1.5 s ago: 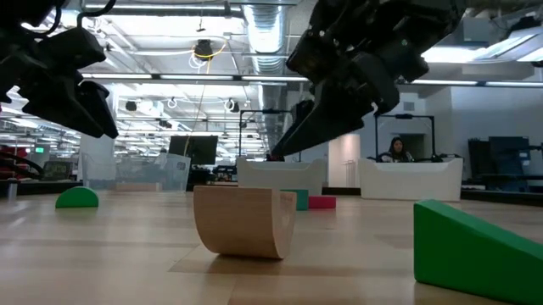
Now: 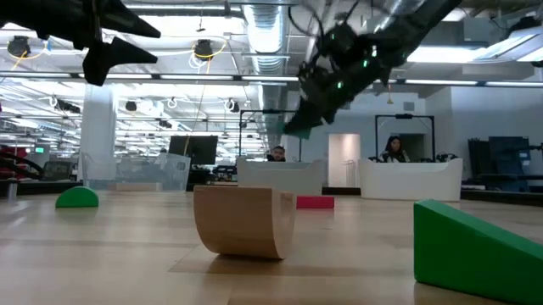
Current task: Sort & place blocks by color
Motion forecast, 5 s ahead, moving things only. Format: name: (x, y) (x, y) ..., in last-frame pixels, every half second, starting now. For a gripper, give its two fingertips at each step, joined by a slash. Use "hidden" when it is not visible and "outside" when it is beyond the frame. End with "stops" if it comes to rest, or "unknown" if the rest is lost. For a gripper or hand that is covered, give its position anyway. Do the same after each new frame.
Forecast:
robot's left gripper: (156, 58)/(159, 36) (156, 60)/(159, 37) (156, 60)/(159, 37) (156, 59)/(159, 38) (163, 62)/(163, 40) (161, 99)/(158, 76) (132, 154)/(129, 138) (77, 132)/(62, 109) outside outside outside
robot's right gripper: (286, 131)/(288, 132) (286, 153)/(288, 154) (281, 146)/(287, 149) (282, 112)/(288, 118) (278, 80)/(280, 88) (281, 63)/(281, 72) (300, 54)/(297, 63) (314, 52)/(311, 61) (311, 45)/(309, 54) (312, 31)/(308, 42) (312, 33)/(308, 43)

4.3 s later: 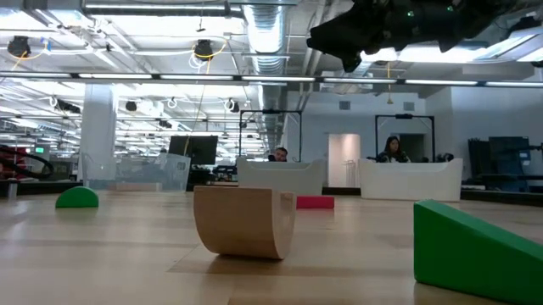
small red block: hidden hidden hidden hidden hidden (179, 35) (216, 44) (276, 73) (324, 107) (316, 81) (286, 67)
robot's left gripper: outside outside outside outside outside (130, 73)/(116, 69) (233, 55)/(232, 49) (286, 71)/(287, 68) (338, 117)/(340, 114) (324, 84)/(324, 80) (287, 64)/(289, 63)
robot's right gripper: (311, 34)/(308, 44) (312, 32)/(308, 42) (312, 34)/(309, 44) (312, 34)/(309, 44) (313, 29)/(310, 39) outside (326, 16)/(323, 26) (332, 19)/(329, 29) (364, 16)/(363, 25) (350, 83)/(353, 87) (326, 52)/(325, 64)

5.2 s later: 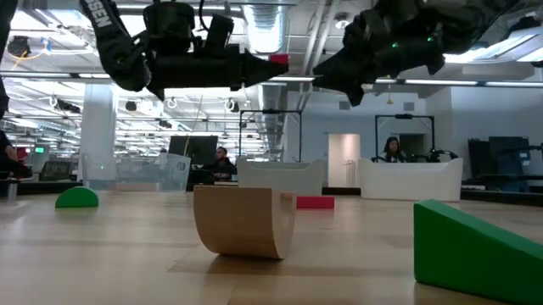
small red block: (278, 64) (267, 87) (264, 96) (263, 99) (265, 96) (272, 77) (281, 97) (318, 120) (366, 138) hidden hidden
robot's left gripper: (285, 69)/(287, 68) (271, 95)/(273, 96) (271, 100)/(272, 102) (270, 103)/(271, 107) (271, 98)/(272, 104) (280, 81)/(281, 86) (273, 79)/(277, 87) (234, 50)/(244, 38) (231, 64)/(241, 51) (231, 69)/(241, 55) (230, 72)/(240, 59)
robot's right gripper: (314, 71)/(313, 83) (289, 86)/(289, 100) (272, 79)/(271, 99) (268, 81)/(268, 107) (268, 86)/(268, 113) (265, 63)/(260, 92) (268, 77)/(266, 90) (307, 133)/(311, 139) (378, 157)/(387, 156) (385, 152)/(397, 153) (470, 85)/(461, 105)

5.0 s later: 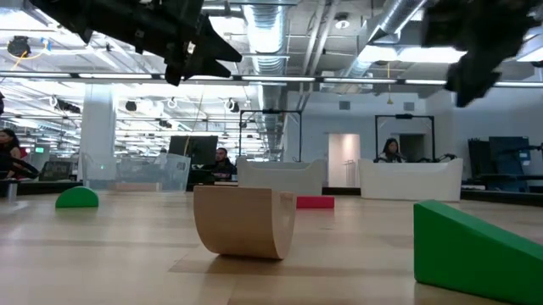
wooden arch block: hidden hidden hidden hidden hidden hidden hidden hidden (535, 121) (374, 68) (291, 18)
robot's left gripper: (230, 72)/(240, 59) (230, 83)/(234, 65) (226, 69)/(225, 47) (220, 35)/(204, 13) (228, 61)/(215, 44) (231, 57)/(219, 41) (231, 57)/(219, 41) (231, 57)/(220, 41) (231, 57)/(221, 42) (231, 61)/(224, 49) (232, 58)/(229, 50)
robot's right gripper: (470, 85)/(461, 105) outside outside outside outside outside outside outside outside (387, 94)/(388, 108) (276, 28)/(280, 43)

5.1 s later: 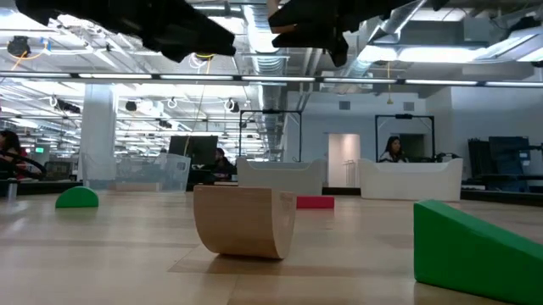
wooden arch block: (280, 8) (285, 15) (280, 19) (263, 26) (245, 32) (227, 38) (195, 85) (157, 137) (153, 162) (157, 185) (157, 185)
robot's left gripper: (234, 51)/(233, 42) (238, 34)/(241, 20) (234, 30)/(233, 7) (236, 34)/(230, 6) (235, 56)/(228, 29) (232, 35)/(228, 27) (204, 94)/(207, 92) (159, 135)/(165, 135) (147, 150)/(161, 149) (200, 94)/(208, 86) (219, 86)/(222, 77)
robot's right gripper: (272, 25)/(276, 40) (280, 39)/(284, 53) (280, 39)/(285, 53) (245, 81)/(252, 92) (215, 61)/(222, 74) (214, 59)/(223, 77) (254, 78)/(264, 98) (271, 115)/(278, 120) (279, 150)/(285, 151) (273, 145)/(278, 147) (259, 127)/(262, 133)

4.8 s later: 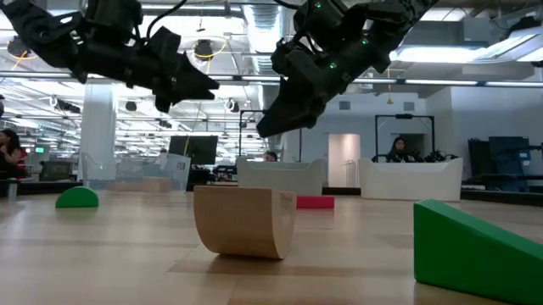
green semicircular block: (77, 198) (77, 198) (77, 198) (77, 198) (77, 198) (77, 198) (78, 198) (79, 197) (158, 140) hidden hidden
robot's left gripper: (214, 95)/(218, 86) (221, 84)/(224, 76) (222, 89)/(223, 81) (223, 86)/(223, 77) (220, 97)/(220, 87) (150, 153)/(146, 149) (100, 175)/(91, 169) (88, 198)/(78, 199) (155, 155)/(153, 156) (245, 102)/(248, 102) (275, 147)/(282, 144)
robot's right gripper: (260, 128)/(263, 134) (263, 126)/(264, 133) (265, 112)/(265, 122) (313, 145)/(313, 152) (324, 108)/(318, 121) (337, 104)/(330, 116) (329, 81)/(322, 96) (330, 82)/(322, 98) (320, 52)/(312, 70) outside outside

